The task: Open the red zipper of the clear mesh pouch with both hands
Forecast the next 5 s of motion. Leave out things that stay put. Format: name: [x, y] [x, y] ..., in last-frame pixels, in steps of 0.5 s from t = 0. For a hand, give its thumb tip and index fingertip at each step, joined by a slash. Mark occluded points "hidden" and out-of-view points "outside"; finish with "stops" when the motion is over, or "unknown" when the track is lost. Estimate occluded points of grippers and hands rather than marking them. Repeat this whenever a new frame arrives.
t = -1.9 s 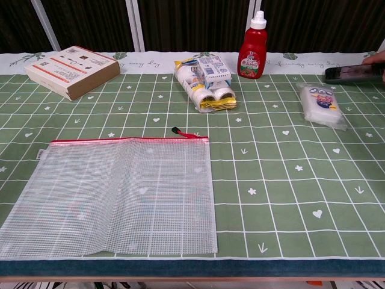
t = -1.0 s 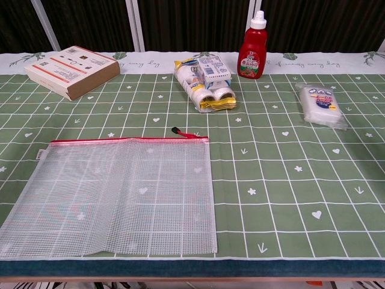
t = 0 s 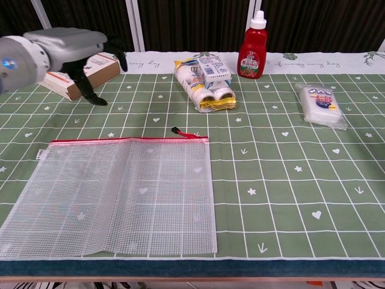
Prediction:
clear mesh pouch with red zipper: [119, 196] [119, 196] [119, 196] [119, 196] [119, 197] [119, 196] [120, 193] [153, 168] [192, 153] [208, 146] [213, 144]
left robot hand: [105, 103]/[126, 70] [145, 117]/[160, 95] [173, 131]/[183, 118] [178, 137]/[184, 128] [178, 136]/[183, 130] [180, 130]/[184, 124] [189, 107]/[194, 102] [221, 60]/[227, 54] [259, 33]/[266, 27] [274, 23]/[282, 17] [280, 19]/[288, 12]
right robot hand: outside outside outside outside outside outside outside outside outside [301, 65]/[298, 54] [274, 72]/[283, 58]

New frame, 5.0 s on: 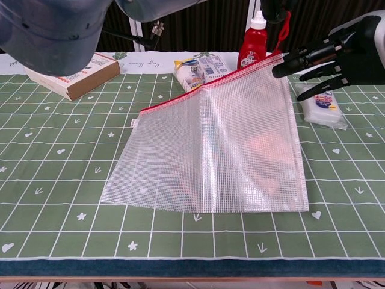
clear mesh pouch with red zipper: [213, 144] [211, 146] [211, 146] [211, 144] [212, 138] [232, 122] [263, 110] [255, 95] [243, 71] [242, 64] [247, 62]
left robot hand: [280, 19]/[288, 12] [283, 19]/[290, 13] [284, 19]/[291, 12] [281, 19]/[288, 13] [268, 25]/[276, 17] [243, 28]/[250, 20] [230, 29]/[238, 22] [196, 28]/[205, 21] [150, 21]/[158, 14] [103, 22]/[112, 16] [90, 27]/[99, 20]
right robot hand: [274, 72]/[283, 58] [267, 65]/[274, 60] [269, 62]/[274, 59] [273, 57]/[277, 55] [273, 47]/[277, 45] [280, 22]/[285, 21] [292, 3]/[298, 4] [303, 0]/[308, 0] [321, 0]/[327, 0] [334, 0]/[339, 0] [340, 0]/[345, 0]

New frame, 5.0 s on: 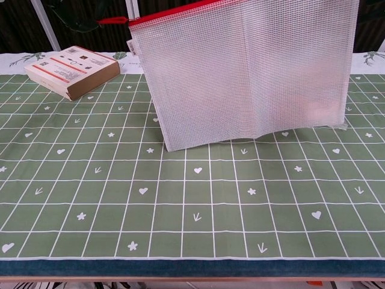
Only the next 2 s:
clear mesh pouch with red zipper: [247, 62] [245, 62] [230, 93] [221, 112] [221, 112]
left robot hand: [90, 27]/[99, 20] [81, 33]/[89, 26] [74, 46]/[48, 18] [69, 54]/[24, 13] outside

